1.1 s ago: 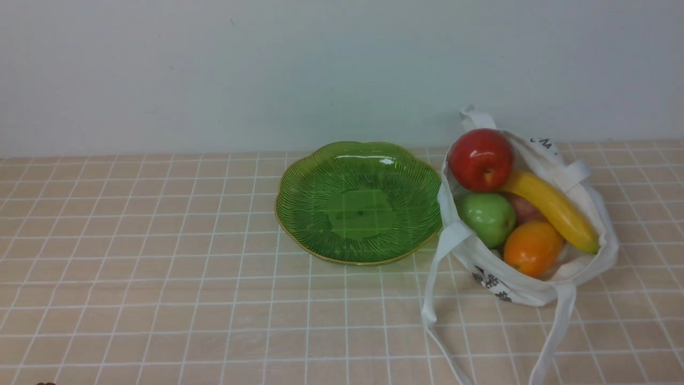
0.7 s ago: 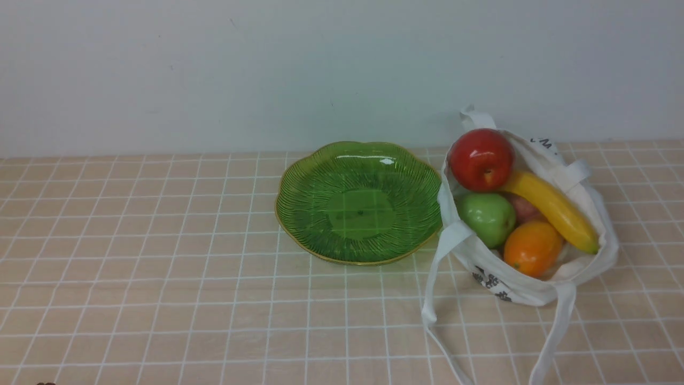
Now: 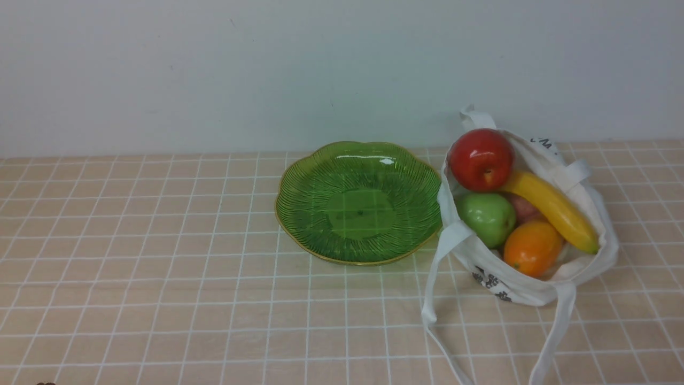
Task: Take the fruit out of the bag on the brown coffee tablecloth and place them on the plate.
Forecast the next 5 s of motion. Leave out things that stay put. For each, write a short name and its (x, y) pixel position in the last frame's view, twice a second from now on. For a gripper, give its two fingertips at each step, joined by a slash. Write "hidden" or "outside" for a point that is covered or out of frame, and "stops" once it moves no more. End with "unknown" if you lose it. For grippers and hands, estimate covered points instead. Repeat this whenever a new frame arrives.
red apple: (481, 160) (481, 160) (481, 160) (481, 160) (481, 160) (481, 160) (480, 161) (477, 163) (475, 166) (483, 149) (372, 170)
robot's right gripper: outside outside outside outside (638, 373)/(640, 373) (569, 296)/(613, 295) (503, 149)/(554, 154) (461, 142)/(505, 148) (465, 155)/(503, 158) (489, 126)/(531, 124) (357, 165)/(393, 150)

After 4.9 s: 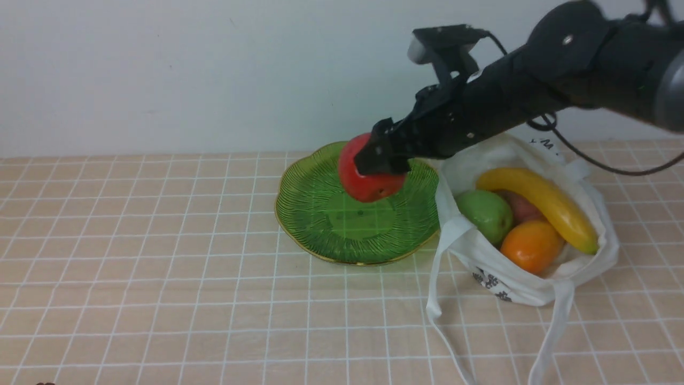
red apple: (371, 168) (379, 187) (388, 189) (396, 201) (406, 214) (402, 215) stops
robot's right gripper: (363, 163)/(398, 149) (367, 158)/(410, 138) outside outside outside outside outside outside outside outside outside

